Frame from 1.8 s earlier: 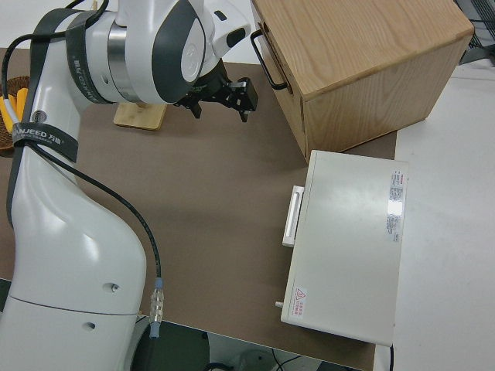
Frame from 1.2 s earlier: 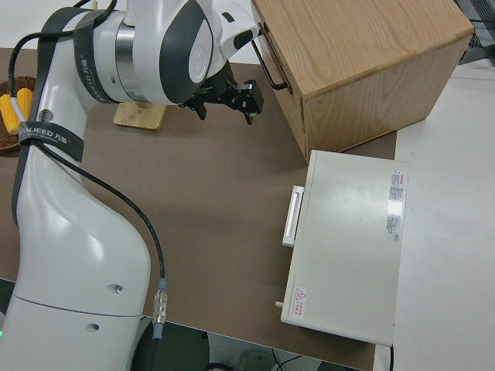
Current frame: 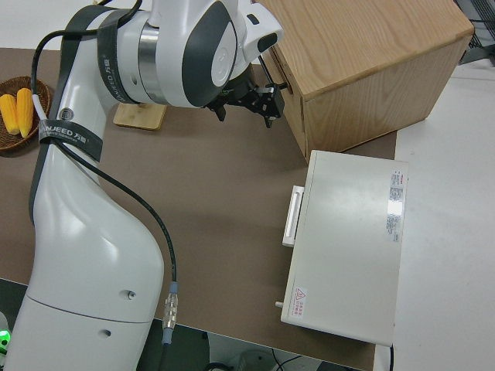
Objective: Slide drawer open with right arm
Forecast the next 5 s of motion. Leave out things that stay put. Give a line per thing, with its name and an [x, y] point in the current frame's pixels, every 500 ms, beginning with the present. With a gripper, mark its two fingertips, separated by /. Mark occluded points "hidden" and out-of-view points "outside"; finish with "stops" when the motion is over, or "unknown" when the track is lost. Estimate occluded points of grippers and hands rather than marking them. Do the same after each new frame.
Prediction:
robot's right gripper: [270, 124]/[226, 118] [262, 119]/[222, 118] [250, 115]/[219, 124] [261, 95]/[238, 113] [257, 70]/[243, 96] [259, 55]/[254, 86] [261, 51]/[261, 82] [266, 54]/[268, 82] [272, 59]/[273, 76] [273, 59]/[274, 65] [273, 59]/[273, 65]

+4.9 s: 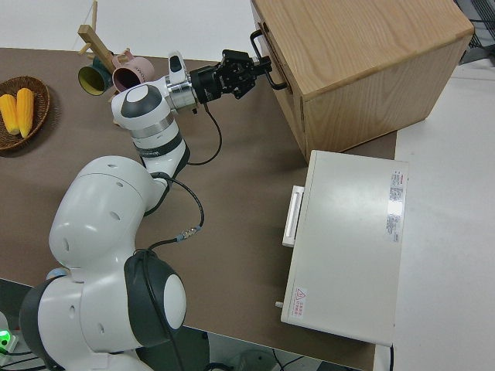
wooden drawer with black handle: [331, 46] [316, 52] [301, 58] [286, 65] [270, 72] [254, 78] [243, 83] [233, 87] [230, 88] stops
small green carton: hidden hidden [292, 77] [283, 80] [266, 86] [250, 92] [238, 97] [228, 101] [226, 102] stops
robot's right gripper: [273, 59]/[273, 65] [265, 62]/[266, 68] [242, 72]/[243, 77] [221, 81]/[223, 86] [202, 88]/[204, 93] [188, 94]/[190, 99] [175, 100]/[177, 105] [166, 103]/[169, 108] [163, 104]/[165, 109] [162, 103]/[166, 109] [151, 94]/[164, 115]

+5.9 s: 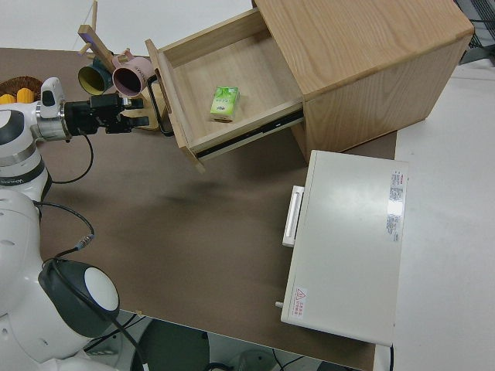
robot's right gripper: [145, 104]/[150, 120] [133, 107]/[130, 119] [152, 104]/[140, 111] [185, 94]/[161, 100] [213, 92]/[180, 94] [245, 98]/[206, 92] [251, 104]/[212, 94] [256, 111]/[217, 103] [254, 112]/[214, 103] [251, 112]/[211, 103] [236, 109]/[196, 105]

